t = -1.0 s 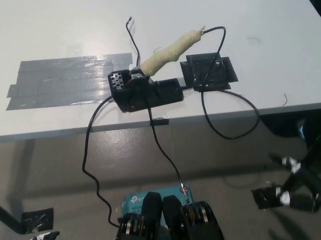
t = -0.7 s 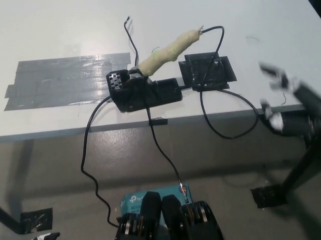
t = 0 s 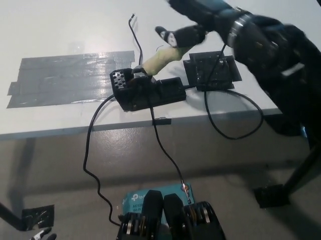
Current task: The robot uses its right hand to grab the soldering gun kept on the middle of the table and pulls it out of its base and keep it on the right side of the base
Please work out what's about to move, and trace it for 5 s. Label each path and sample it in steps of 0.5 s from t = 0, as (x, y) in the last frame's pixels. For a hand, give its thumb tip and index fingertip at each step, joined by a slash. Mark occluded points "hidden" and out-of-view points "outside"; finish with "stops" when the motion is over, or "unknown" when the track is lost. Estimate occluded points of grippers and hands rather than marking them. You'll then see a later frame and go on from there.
soldering iron with yellow taped handle: (168, 54) (168, 54) (168, 54) (168, 54) (168, 54) (174, 56) (180, 55) (214, 13) (234, 19) (234, 79) (235, 87)
right robot hand: (157, 29)/(153, 0) (165, 43)/(147, 10) (182, 78)/(158, 42) (184, 70)/(165, 45) (183, 65)/(163, 39) (184, 62)/(171, 50) (191, 59)/(178, 50) (232, 17)/(219, 8) (249, 24)/(238, 12) (247, 84)/(237, 73) (246, 92)/(240, 75)
left robot hand: (55, 235)/(50, 229) (63, 235)/(61, 229) (66, 236)/(67, 231) (69, 238)/(68, 233) (73, 239)/(76, 236) (76, 239)/(79, 238) outside outside outside outside outside

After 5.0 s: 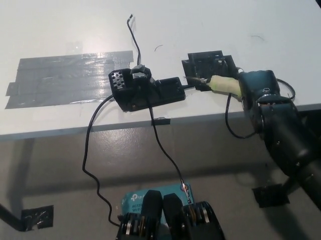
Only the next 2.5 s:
right robot hand: (246, 91)/(240, 75) (248, 100)/(240, 73) (247, 97)/(237, 50) (272, 131)/(267, 74) (287, 212)/(301, 163) (282, 217)/(299, 178)

